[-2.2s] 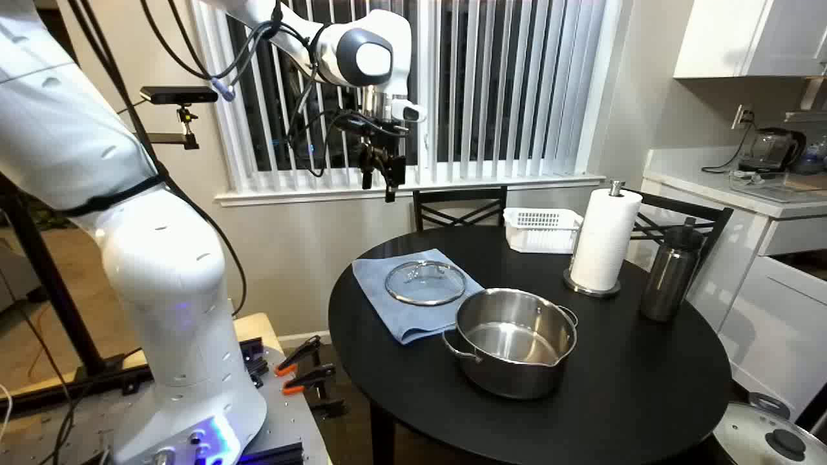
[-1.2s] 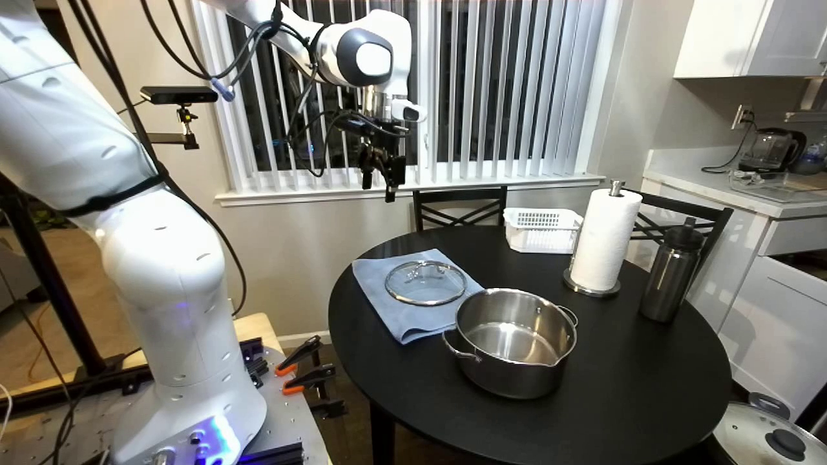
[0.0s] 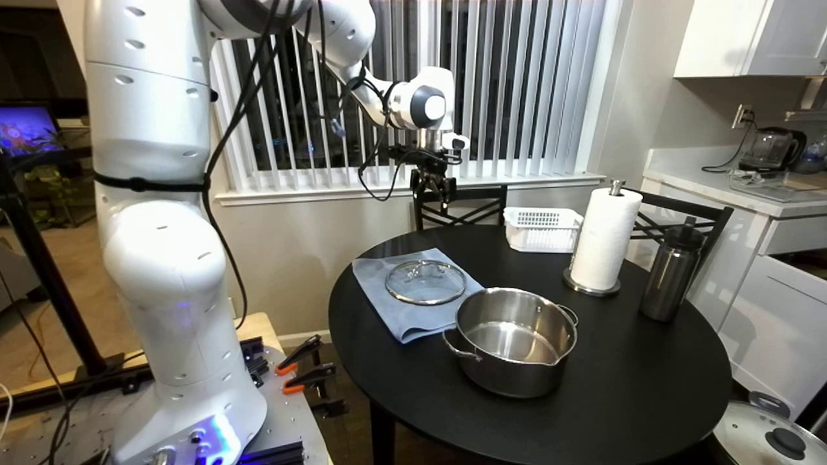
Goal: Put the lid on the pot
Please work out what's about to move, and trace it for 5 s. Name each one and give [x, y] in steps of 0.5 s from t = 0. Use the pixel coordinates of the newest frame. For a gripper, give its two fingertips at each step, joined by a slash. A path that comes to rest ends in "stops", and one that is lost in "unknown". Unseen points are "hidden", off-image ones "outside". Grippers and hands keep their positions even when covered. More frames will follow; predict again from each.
gripper: [443, 216]/[421, 208] [440, 222]/[418, 214] [434, 222]/[416, 212] [441, 239]/[432, 225] [436, 262]/[430, 248] [430, 277]/[425, 263] [427, 277]/[420, 263] [431, 273]/[426, 263] [434, 271]/[432, 268] [432, 271]/[430, 267] [429, 271]/[422, 262]

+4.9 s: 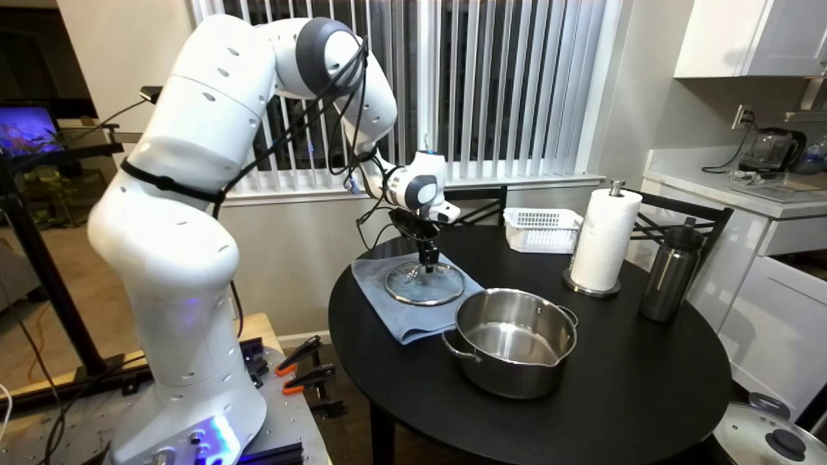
glass pot lid: [425, 282] [425, 282] [425, 282] [428, 270] [436, 251] [460, 249] [490, 270] [505, 294] [511, 305] [522, 317] [517, 312]
gripper: [429, 272]/[423, 262] [424, 268]/[422, 265] [424, 268]/[422, 265] [426, 255]/[424, 253] [432, 236]/[430, 233] [458, 231]/[458, 227] [488, 253]/[488, 249] [502, 276]/[503, 271] [507, 284]/[509, 279] [520, 297]/[523, 293] [514, 289]/[517, 285]

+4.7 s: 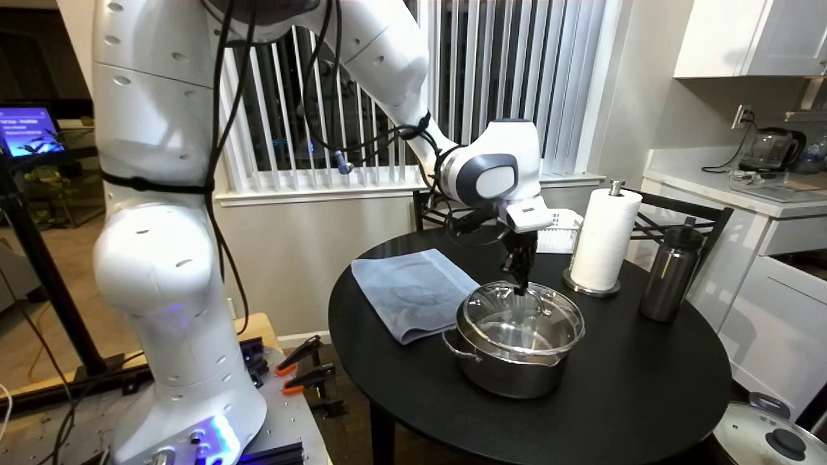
glass pot lid: [523, 316] [514, 310] [510, 308] [508, 305] [505, 309] [507, 312] [510, 312] [509, 316] [512, 320] stops
gripper: [520, 295]/[523, 291] [509, 288]/[512, 285] [506, 288]/[509, 285] [505, 283]/[508, 280] [503, 289]/[507, 285] [503, 291]/[508, 288] [506, 286]/[510, 283] [505, 296]/[509, 293] [509, 297]/[513, 294] [511, 297]/[515, 294] [512, 295]/[524, 286]

